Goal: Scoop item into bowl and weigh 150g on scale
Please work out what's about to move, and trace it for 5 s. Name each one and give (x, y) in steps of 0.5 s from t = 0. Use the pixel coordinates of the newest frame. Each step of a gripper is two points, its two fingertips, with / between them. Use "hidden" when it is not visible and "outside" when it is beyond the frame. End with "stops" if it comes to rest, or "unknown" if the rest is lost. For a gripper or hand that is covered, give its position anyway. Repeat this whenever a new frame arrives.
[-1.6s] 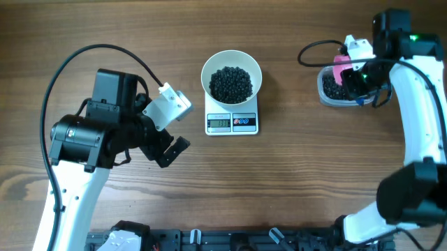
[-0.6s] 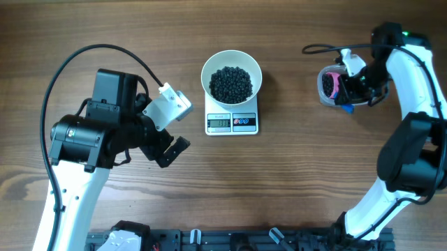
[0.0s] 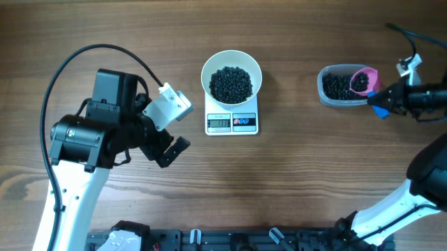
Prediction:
pink scoop with blue handle: (368, 89) (314, 79) (261, 70) (253, 67) (248, 67) (243, 65) (241, 63) (238, 57) (256, 44) (328, 45) hidden
robot's right gripper: (368, 101)/(369, 101) (306, 91)/(306, 91) (252, 81)/(253, 81) (259, 81)/(260, 81) (252, 82)/(253, 82) (247, 74)/(248, 74) (242, 77)/(243, 77) (239, 76)/(240, 76) (254, 50)/(255, 50) (342, 74)/(342, 74) (363, 95)/(364, 94)

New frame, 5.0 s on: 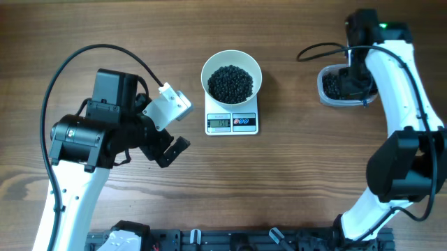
robot's left gripper: (163, 113)/(188, 144) (163, 113)/(188, 144) (163, 113)/(188, 144) (163, 113)/(188, 144) (163, 113)/(188, 144) (163, 113)/(188, 144) (163, 113)/(188, 144) (163, 113)/(188, 144) (163, 113)/(188, 144) (158, 114)/(189, 143) (132, 130)/(170, 139)
robot's right gripper: (363, 95)/(364, 94) (370, 89)/(371, 89) (311, 145)/(311, 145) (310, 137)/(328, 155) (388, 66)/(403, 70) (346, 101)/(386, 101) (324, 128)/(367, 119) (310, 134)/(349, 123) stops

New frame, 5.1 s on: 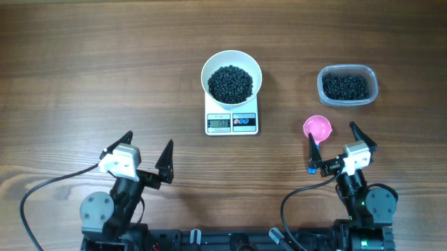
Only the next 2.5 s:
robot's left gripper: (132, 132)/(170, 141) (133, 131)/(169, 136) (132, 132)/(166, 134) (130, 132)/(164, 134) stops

